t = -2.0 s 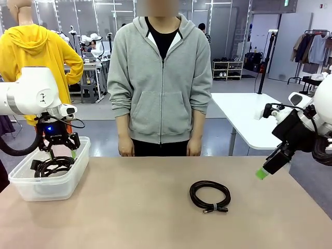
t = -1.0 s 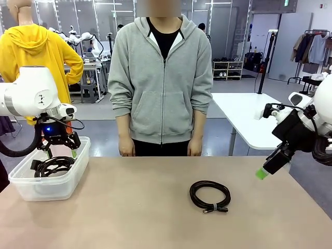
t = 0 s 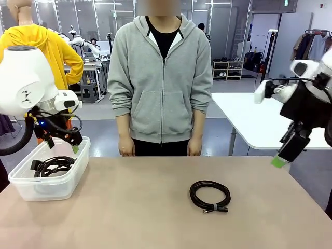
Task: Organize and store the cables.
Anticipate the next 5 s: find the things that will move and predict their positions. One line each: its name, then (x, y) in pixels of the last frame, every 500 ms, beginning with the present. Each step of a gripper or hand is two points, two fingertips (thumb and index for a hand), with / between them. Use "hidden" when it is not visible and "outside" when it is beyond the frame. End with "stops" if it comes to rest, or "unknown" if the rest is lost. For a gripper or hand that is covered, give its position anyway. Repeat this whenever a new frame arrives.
coiled black cable with grey strap: (210, 196) (210, 196) (210, 196) (210, 196) (210, 196) (210, 196) (210, 197) (211, 197) (198, 196) (176, 193) (154, 190)
robot's left gripper: (75, 150)/(53, 146) (65, 179)/(47, 167) stops
robot's right gripper: (284, 145)/(276, 165) (248, 165)/(245, 185) (243, 165)/(241, 187) (230, 177)/(235, 200) (215, 193)/(223, 216) (215, 196)/(222, 217) (214, 205)/(218, 216) (214, 208)/(217, 216) (213, 207)/(214, 210) (196, 185)/(196, 188) (151, 194)/(151, 197)

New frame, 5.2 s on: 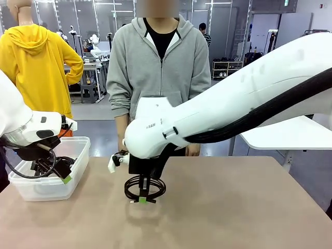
coiled black cable with grey strap: (145, 189) (142, 198) stops
hand on the left: (133, 156)/(129, 159) (133, 156)/(129, 159) (132, 156)/(128, 159) (131, 156)/(127, 159) (128, 156)/(125, 159) stops
hand on the right: (186, 155)/(189, 158) (185, 155)/(189, 158) (185, 155)/(188, 158) (184, 155)/(187, 158) (182, 155)/(185, 158) (180, 155)/(183, 158) (179, 155)/(183, 157) (179, 154)/(182, 157) (180, 154)/(184, 157) stops
robot's left gripper: (67, 180)/(48, 168) (67, 180)/(48, 168) (67, 180)/(48, 168) (69, 178)/(53, 164) (87, 176)/(75, 161) (108, 175)/(99, 161) (121, 183)/(117, 166) (124, 184)/(119, 168) (129, 195)/(130, 177) (136, 211)/(139, 192) (142, 211)/(142, 194)
robot's right gripper: (142, 199)/(142, 202) (141, 205)/(140, 214) (143, 193)/(141, 208) (174, 159)/(174, 172) (231, 147)/(233, 161) (262, 141)/(262, 156) (288, 133)/(282, 146) stops

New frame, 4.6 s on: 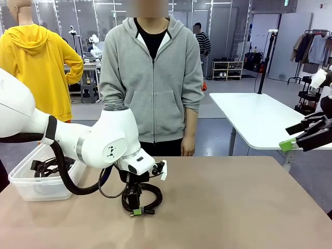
coiled black cable with grey strap: (142, 199) (142, 199) (142, 198) (142, 195) (137, 173) (120, 156) (89, 140) (49, 153) (51, 160) (49, 165) (49, 166)
robot's left gripper: (138, 211)/(139, 192) (143, 211)/(142, 197) (141, 211)/(142, 201) (142, 207)/(142, 205) (140, 183)/(140, 180) (126, 165)/(125, 163) (97, 148)/(96, 146) (62, 154)/(60, 152) (65, 159)/(62, 158) (69, 165)/(56, 161) (71, 161)/(55, 157)

